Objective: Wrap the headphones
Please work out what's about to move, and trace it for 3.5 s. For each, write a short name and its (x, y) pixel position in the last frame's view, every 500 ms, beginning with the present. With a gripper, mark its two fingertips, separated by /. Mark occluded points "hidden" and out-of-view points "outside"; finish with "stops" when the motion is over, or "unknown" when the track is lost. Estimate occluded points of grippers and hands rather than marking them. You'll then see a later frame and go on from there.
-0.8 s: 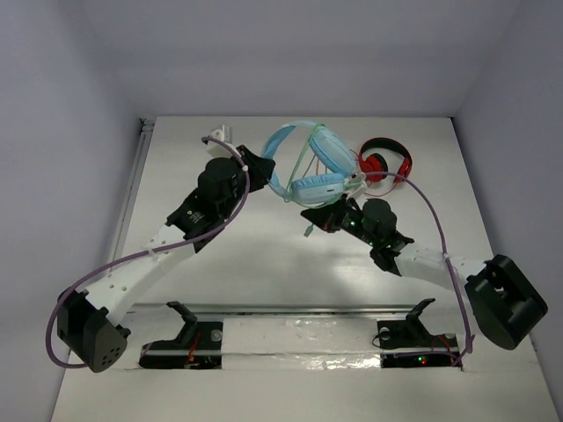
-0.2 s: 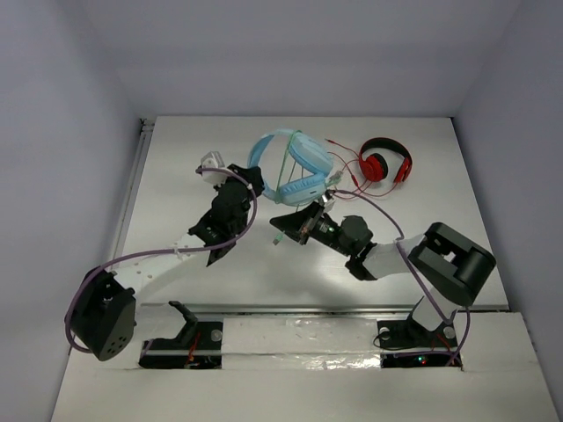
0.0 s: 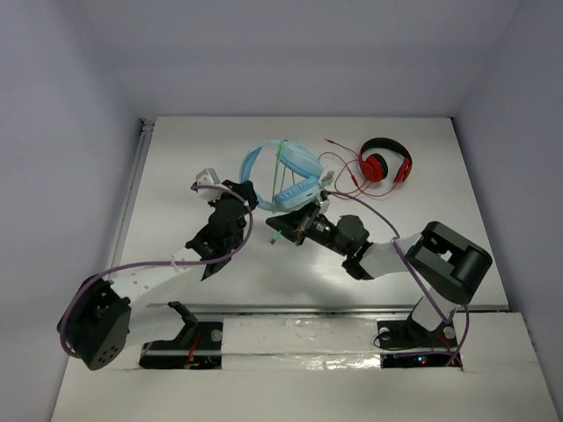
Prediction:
light blue headphones with green cable: (283, 176) (282, 188) (281, 203) (278, 197) (279, 193) (291, 209) (295, 218) (296, 215)
robot's left gripper: (245, 182)/(249, 180) (245, 203)/(249, 201) (245, 212)/(249, 210) (244, 212)/(247, 210) (241, 213)/(245, 210) (256, 219)/(260, 217) (257, 221)/(261, 220) (250, 211)/(273, 203)
robot's right gripper: (265, 222)/(265, 222) (259, 226)/(259, 229) (260, 248)/(260, 248) (256, 239)/(255, 241) (251, 232)/(250, 245) (273, 227)/(269, 247) (285, 243)/(283, 257) (329, 214)/(329, 214)

